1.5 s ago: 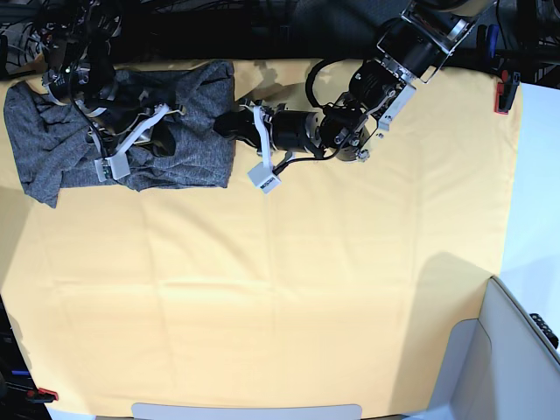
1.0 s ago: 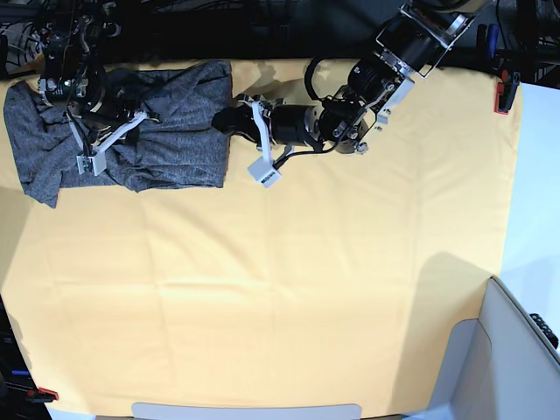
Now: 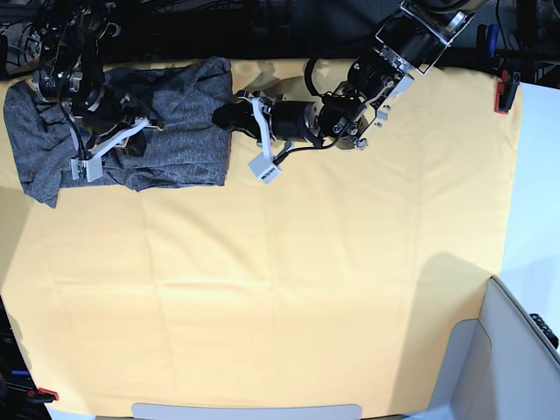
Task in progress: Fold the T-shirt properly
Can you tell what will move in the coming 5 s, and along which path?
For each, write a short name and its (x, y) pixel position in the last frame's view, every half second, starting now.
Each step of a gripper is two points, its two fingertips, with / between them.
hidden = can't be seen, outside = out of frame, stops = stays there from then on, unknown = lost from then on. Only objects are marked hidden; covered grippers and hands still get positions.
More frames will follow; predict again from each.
robot's left gripper: (216, 118)/(216, 118) (217, 119)/(216, 119) (216, 119)/(216, 119) (224, 133)/(218, 129) (232, 153)/(226, 149) (231, 153)/(226, 149) (231, 153)/(225, 149) (237, 152)/(231, 148) (245, 152)/(239, 148) stops
robot's right gripper: (147, 145)/(147, 145) (131, 114)/(131, 114) (55, 150)/(55, 149) (20, 146)/(9, 142) outside (30, 157)/(19, 154) (9, 142)/outside (16, 149)/(7, 145) (21, 155)/(10, 150) (32, 156)/(21, 151) (35, 152)/(34, 151)

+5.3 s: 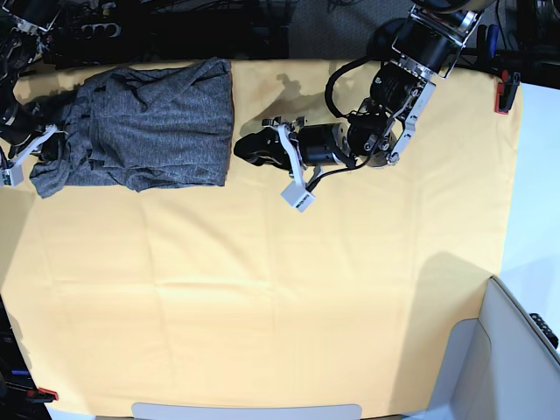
grey T-shirt: (136, 129) (163, 129) (166, 129) (170, 129) (172, 128) (172, 128) stops
robot's left gripper: (243, 152)/(237, 148) (243, 152)/(237, 148) (259, 158)/(254, 154) (259, 158)/(253, 155) (259, 155)/(253, 152) (265, 154)/(259, 150) (268, 150)/(262, 147) (268, 151)/(262, 148) (268, 151)/(262, 148) (268, 146)/(262, 143) (268, 146)/(262, 142)
robot's right gripper: (58, 151)/(57, 151) (154, 162)/(153, 162) (219, 144)/(218, 145) (219, 123)/(206, 136) (237, 135)/(211, 165) (162, 159)/(152, 164) (144, 155)/(143, 155) (219, 93)/(218, 93) (215, 121)/(215, 122) (173, 91)/(172, 92) (229, 53)/(228, 54)

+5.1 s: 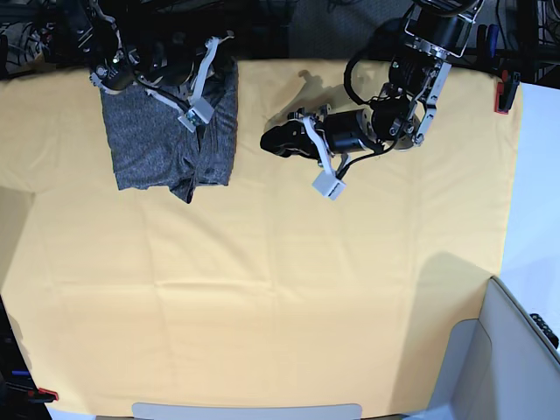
robot's left gripper: (268, 146)/(262, 142) (268, 145)/(262, 142) (274, 136)/(269, 132) (273, 134)/(267, 131) (274, 127)/(268, 124) (271, 101)/(260, 95) (273, 84)/(262, 77) (263, 99)/(249, 92) (237, 89)/(222, 81) (225, 82)/(211, 72) (221, 78)/(216, 75)
robot's right gripper: (229, 62)/(228, 63) (218, 163)/(217, 163) (66, 163)/(52, 161) (106, 164)/(92, 163) (133, 174)/(122, 172) (148, 167)/(141, 167) (149, 168)/(140, 167) (149, 168)/(141, 167) stops

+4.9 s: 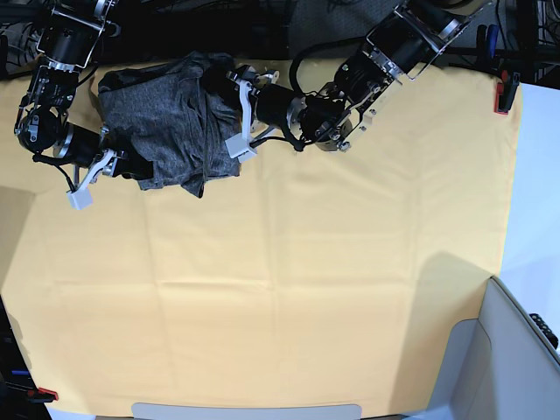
grey T-shirt: (172, 122) (180, 128) (195, 142) (209, 153) (215, 153) (215, 150) (215, 147) stops
robot's left gripper: (223, 78)/(213, 71) (244, 112)/(240, 110) (258, 164)/(253, 163) (256, 193)/(252, 193) (261, 199)/(256, 198) (285, 236)/(268, 235) (304, 250)/(288, 250) (282, 172)/(281, 172) (241, 122)/(241, 122) (264, 151)/(264, 150) (332, 214)/(331, 214)
robot's right gripper: (153, 169)/(145, 168) (134, 153)/(131, 154) (154, 138)/(150, 139) (190, 134)/(186, 136) (194, 126)/(191, 127) (197, 121)/(169, 133) (161, 137)/(129, 147) (149, 205)/(148, 206) (230, 165)/(230, 165) (225, 134)/(225, 135) (223, 125)/(223, 126)

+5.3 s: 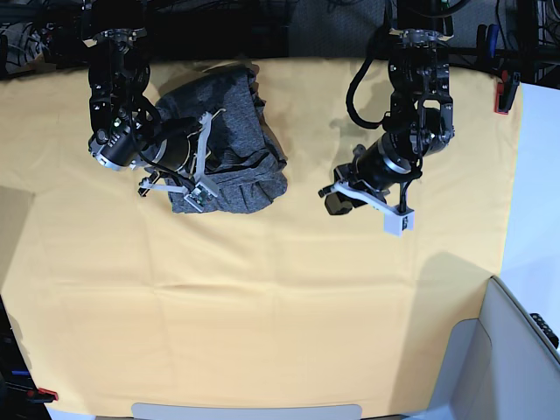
robot's left gripper: (327, 208)/(326, 208) (319, 180)/(318, 180) (318, 172)/(318, 172) (317, 156)/(316, 156) (316, 146)/(316, 146) (309, 144)/(308, 144) (273, 154)/(272, 154) (249, 194)/(249, 193) (265, 184)/(264, 184) (271, 185)/(271, 185) (275, 188)/(274, 188)
robot's right gripper: (214, 156)/(214, 156) (267, 144)/(267, 145) (257, 175)/(257, 175) (282, 208)/(282, 208) (196, 215)/(196, 215) (148, 144)/(148, 144) (161, 134)/(161, 134) (164, 126)/(164, 126) (150, 116)/(150, 116) (113, 109)/(113, 109) (158, 136)/(158, 136)

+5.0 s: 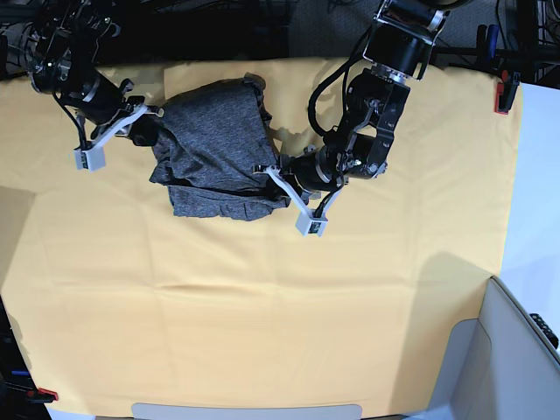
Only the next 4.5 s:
robot's left gripper: (275, 188)/(274, 188) (275, 188)/(274, 188) (275, 185)/(274, 185) (275, 183)/(274, 182) (269, 176)/(269, 176) (261, 185)/(260, 185) (276, 168)/(276, 167) (256, 135)/(256, 135) (230, 122)/(230, 122) (236, 114)/(235, 113)
robot's right gripper: (158, 136)/(158, 136) (184, 135)/(184, 135) (140, 150)/(140, 150) (152, 152)/(151, 152) (161, 199)/(161, 199) (162, 233)/(162, 233) (172, 160)/(172, 160) (186, 175)/(186, 175) (196, 174)/(196, 174) (193, 213)/(193, 213)

